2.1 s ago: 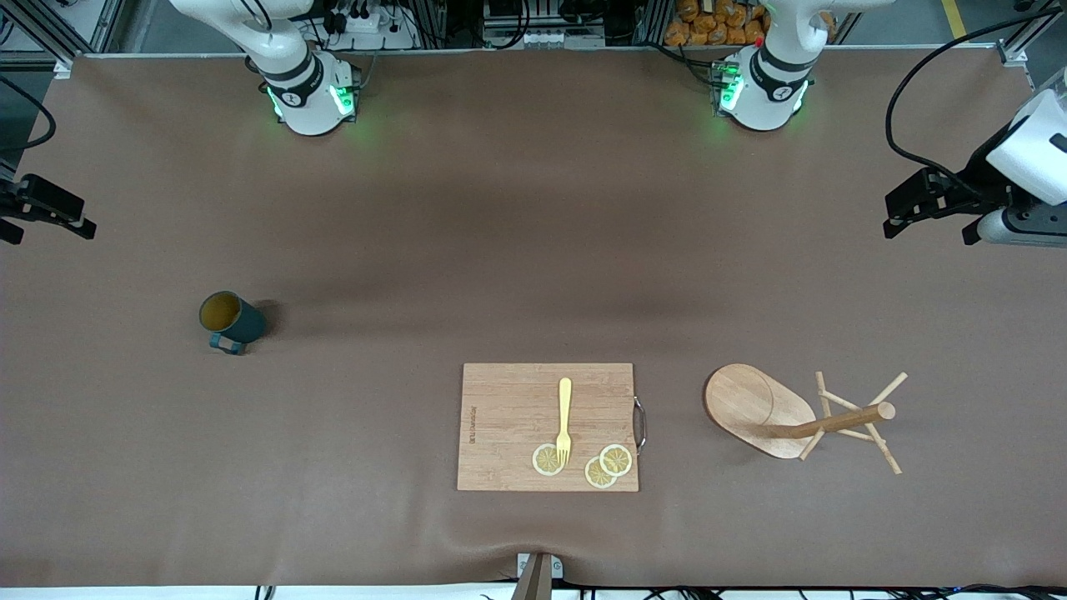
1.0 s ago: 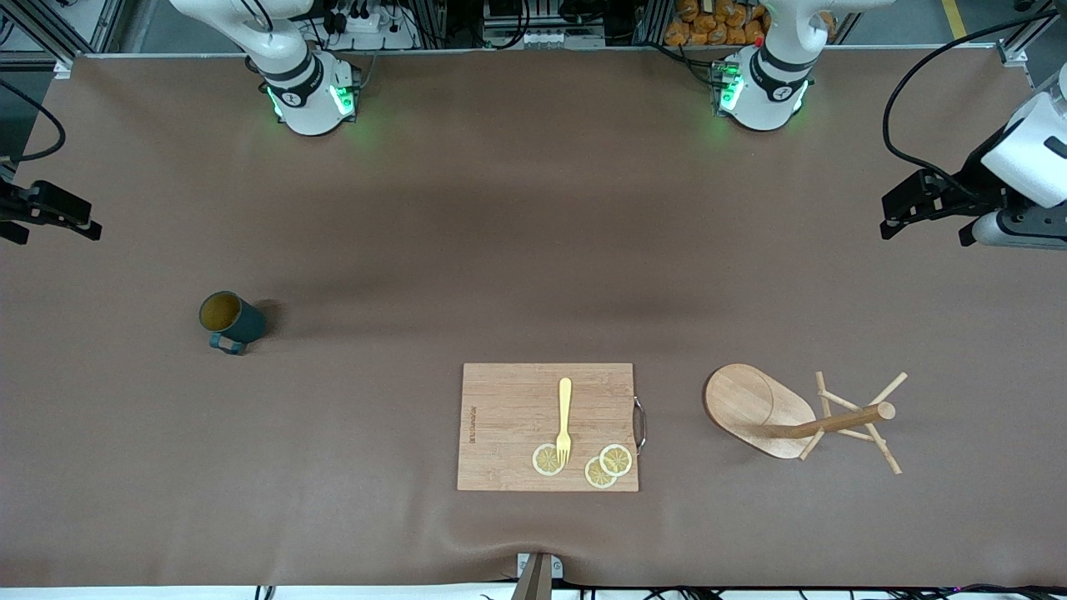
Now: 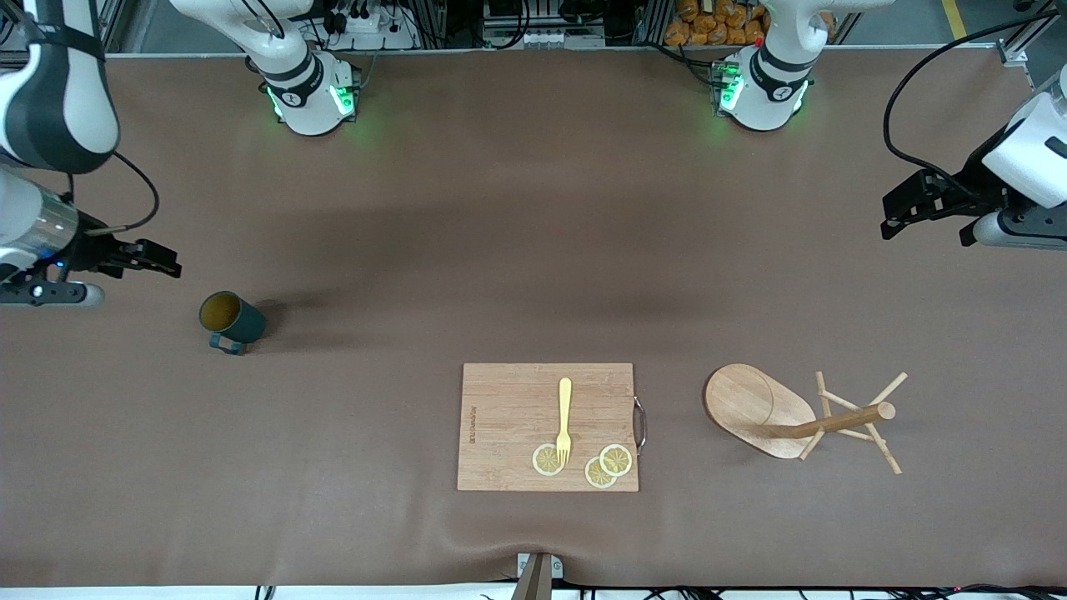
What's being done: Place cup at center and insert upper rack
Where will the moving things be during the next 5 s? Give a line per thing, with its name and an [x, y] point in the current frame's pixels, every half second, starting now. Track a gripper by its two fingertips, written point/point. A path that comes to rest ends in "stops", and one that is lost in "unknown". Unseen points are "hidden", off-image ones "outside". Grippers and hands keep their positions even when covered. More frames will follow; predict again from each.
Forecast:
dark teal mug: [233, 320] [233, 320] [233, 320] [233, 320] [233, 320] [245, 314] [292, 303] [380, 288] [468, 274] [527, 265] [552, 259]
robot's right gripper: [121, 272]/[175, 272] [170, 290]/[219, 289] [205, 308]/[246, 309] [225, 318]/[253, 318] [241, 318]/[249, 318] [244, 313]/[246, 313] [316, 298]/[318, 299] [411, 275]/[412, 276] [472, 283]/[473, 285] [526, 284]/[527, 286] [554, 274]/[555, 275]

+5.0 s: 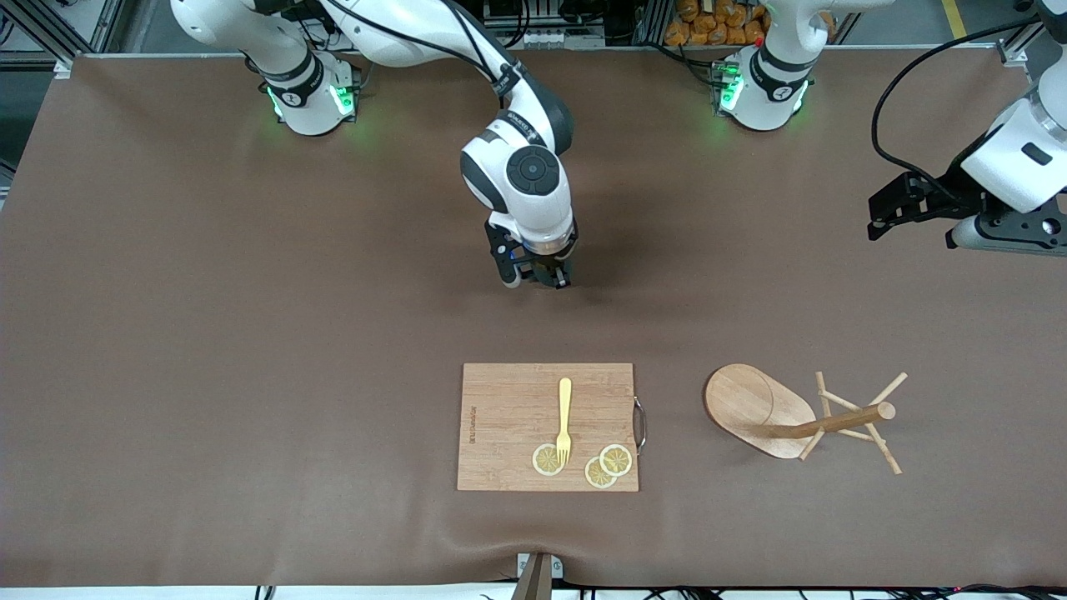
robot's left gripper: [872, 235]/[944, 242] [871, 236]/[942, 242] [870, 237]/[941, 244] [869, 237]/[939, 244] [868, 240]/[938, 247] [838, 245]/[907, 251] [735, 255]/[802, 255] [655, 256]/[717, 251] [584, 234]/[640, 224] [529, 247]/[580, 235] [496, 241]/[543, 225]
robot's right gripper: [554, 274]/[555, 276] [560, 269]/[561, 271] [560, 262]/[567, 280] [551, 249]/[565, 289] [527, 242]/[545, 285] [469, 238]/[495, 282] [354, 266]/[393, 304] [215, 279]/[261, 307] [105, 281]/[158, 292] [79, 250]/[142, 249] [40, 264]/[110, 266]

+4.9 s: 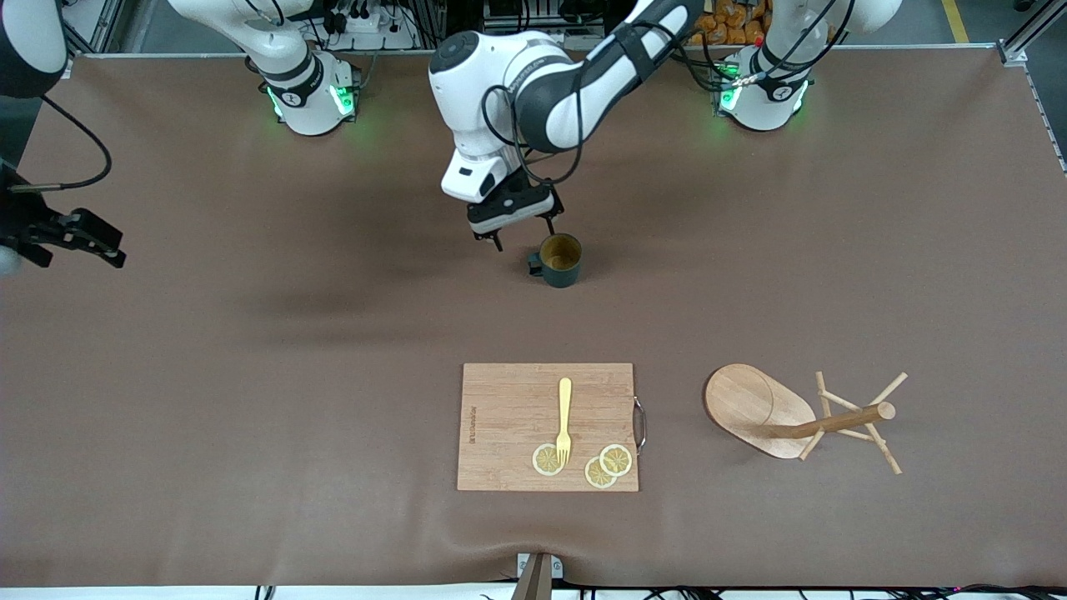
robot's left gripper: [501, 245]/[548, 230] [482, 244]/[527, 226] [474, 252]/[517, 236] [477, 245]/[517, 229] [491, 254]/[530, 235] [492, 257]/[531, 240] [496, 268]/[535, 252] [499, 274]/[538, 259] [497, 277]/[536, 263] [498, 279]/[537, 266] [508, 283]/[530, 275]
robot's right gripper: [50, 261]/[118, 262] [24, 264]/[95, 265] [22, 262]/[93, 262] [6, 261]/[79, 261] outside/[62, 251] outside/[66, 249] [0, 242]/[72, 249] outside/[65, 243] outside/[63, 242] [1, 236]/[74, 242] outside/[65, 233]

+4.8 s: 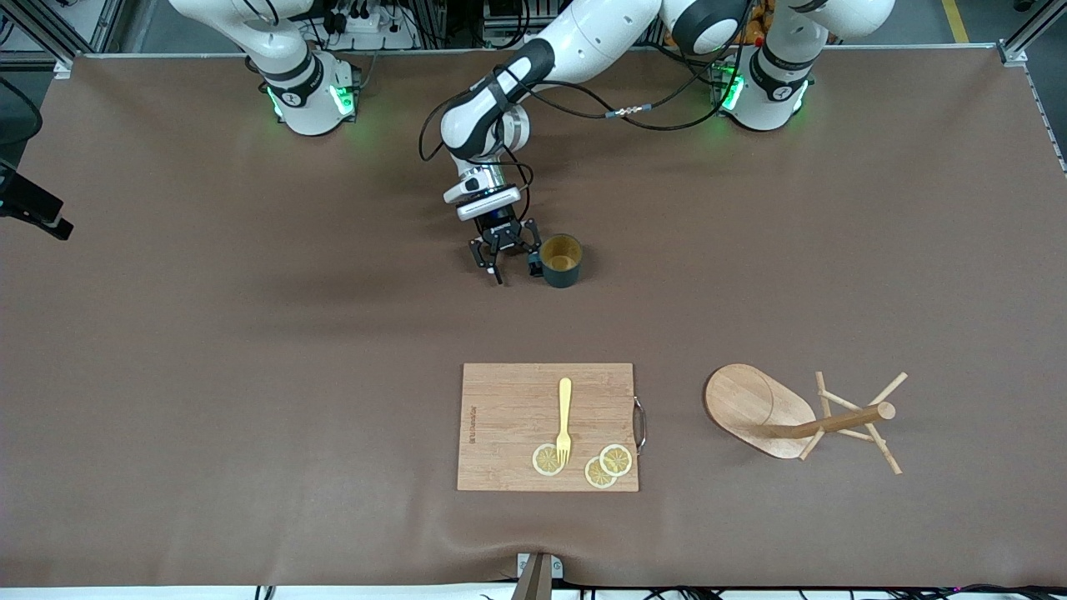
dark teal mug: [558, 260] [542, 266] [554, 286] [568, 299] [586, 301] [609, 304] [658, 307] [705, 317] [720, 318] [741, 323] [756, 337]
robot's left gripper: [501, 282]/[535, 270] [518, 283]/[521, 282] [524, 299]/[526, 298] [535, 328]/[538, 327] [544, 338]/[546, 337] [564, 331]/[566, 329] [614, 340]/[616, 338] [672, 351]/[673, 348] [705, 357]/[706, 354] [725, 365]/[726, 362] [740, 379]/[741, 376]

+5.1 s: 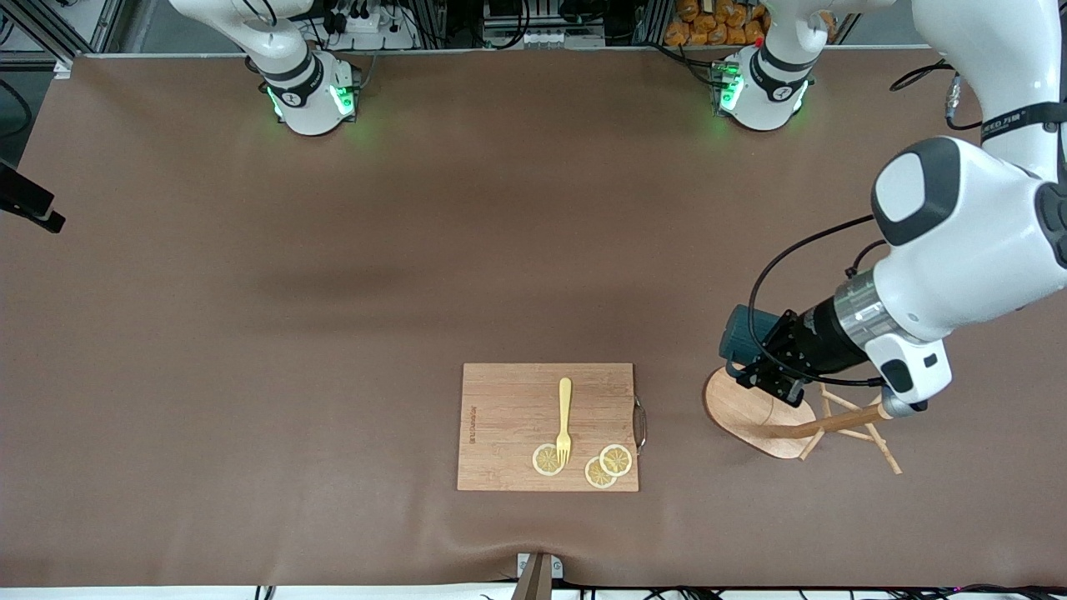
dark teal mug: [759, 340] [778, 368] [786, 382] [792, 392] [804, 398] [817, 403] [830, 408] stops
robot's left gripper: [742, 383]/[742, 379] [768, 408]/[768, 405] [775, 421]/[775, 418] [784, 429]/[784, 426] [812, 445]/[811, 442] [831, 450]/[829, 447] [844, 447]/[843, 444] [847, 446]/[846, 444] [844, 442]/[842, 439] [846, 440]/[844, 438] [857, 446]/[838, 422]

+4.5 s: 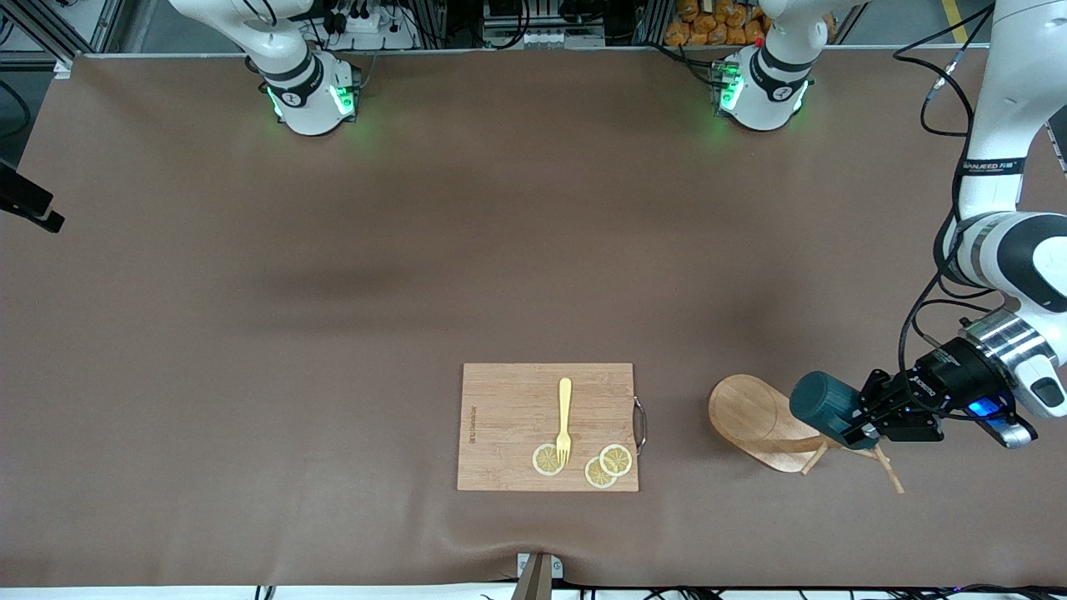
robot's left gripper: [846, 440]/[844, 438] [858, 447]/[838, 421] [891, 449]/[854, 408] [890, 398]/[878, 366] [866, 328]/[899, 308] [877, 267]/[933, 260] [860, 203]/[929, 204] [862, 186]/[935, 192] [882, 173]/[960, 177] [881, 179]/[956, 179] [881, 183]/[956, 182]

